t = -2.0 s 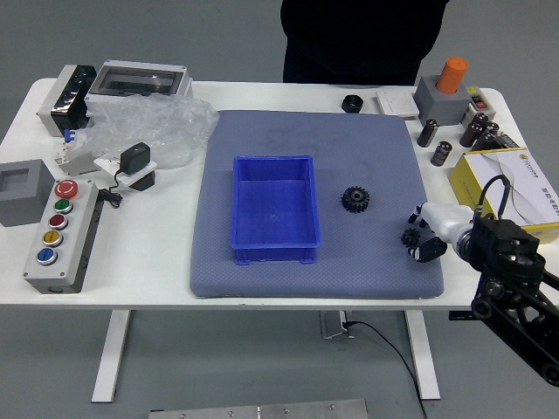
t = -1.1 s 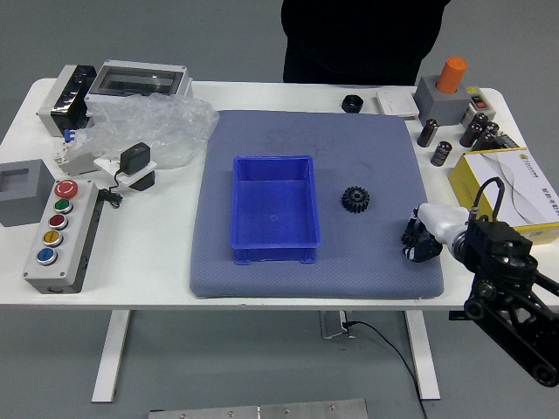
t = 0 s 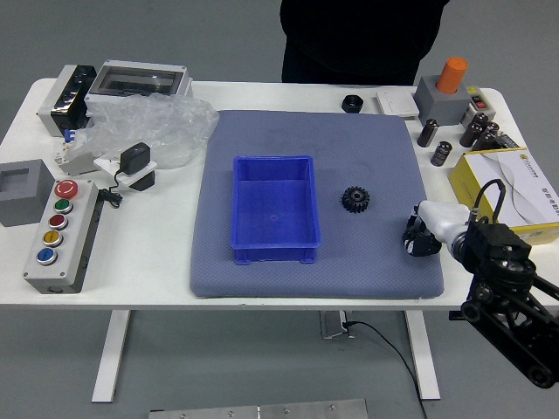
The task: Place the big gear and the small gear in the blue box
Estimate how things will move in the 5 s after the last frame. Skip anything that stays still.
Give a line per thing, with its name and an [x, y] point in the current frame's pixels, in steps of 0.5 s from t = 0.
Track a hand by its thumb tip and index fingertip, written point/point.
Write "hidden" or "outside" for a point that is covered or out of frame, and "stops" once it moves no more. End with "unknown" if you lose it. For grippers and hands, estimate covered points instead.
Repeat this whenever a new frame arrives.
small black gear: [411, 237] [412, 237] [412, 238] [411, 240] [411, 236] [398, 202] [340, 161] [285, 172] [273, 200] [272, 216] [272, 216]
white and black robot hand: [406, 244]/[409, 225] [407, 245]/[408, 226] [407, 246]/[409, 227] [406, 249]/[407, 230] [405, 242]/[408, 223] [394, 208]/[397, 191] [337, 168]/[341, 149] [282, 179]/[285, 159] [268, 196]/[275, 174] [267, 188]/[280, 162] [292, 166]/[307, 137]
human hand on the left: outside outside outside outside outside [282, 33]/[284, 46] [281, 5]/[284, 13] [286, 7]/[288, 16] outside outside outside
human hand on the right: outside outside outside outside outside [428, 41]/[418, 54] [441, 14]/[433, 24] [439, 27]/[426, 37] [431, 21]/[411, 31] [415, 2]/[398, 11] outside

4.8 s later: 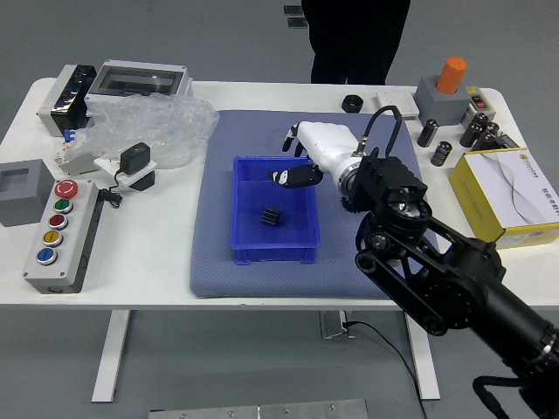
white and black robot hand: [271, 175]/[285, 149] [323, 152]/[340, 118] [362, 141]/[381, 103] [348, 181]/[362, 145] [337, 198]/[349, 162] [340, 206]/[349, 170] [343, 207]/[351, 170] [346, 209]/[354, 174] [347, 214]/[355, 182] [346, 214]/[354, 187] [346, 209]/[354, 185]
human hand on the right: outside outside [451, 24]/[431, 36] [420, 24]/[399, 38] [397, 15]/[378, 31] [419, 24]/[399, 38] [427, 27]/[406, 41] [422, 28]/[401, 42] [417, 31]/[396, 44] [432, 34]/[411, 48] [425, 35]/[404, 48]

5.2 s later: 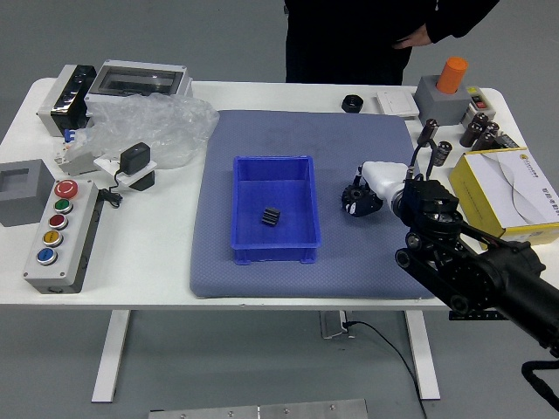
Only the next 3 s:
big black gear: [355, 196] [358, 174] [334, 151] [296, 164] [288, 197] [287, 204] [287, 204]
white and black robot hand: [347, 207]/[355, 183] [350, 184]/[359, 161] [326, 164]/[334, 137] [289, 177]/[296, 149] [270, 171]/[291, 126] [306, 114]/[341, 65] [406, 75]/[424, 58]
human hand on the right: [413, 34]/[393, 47] [391, 33]/[372, 45] [405, 31]/[386, 43] [428, 33]/[408, 46] [437, 38]/[416, 50] [447, 42]/[426, 52] [434, 37]/[418, 50]

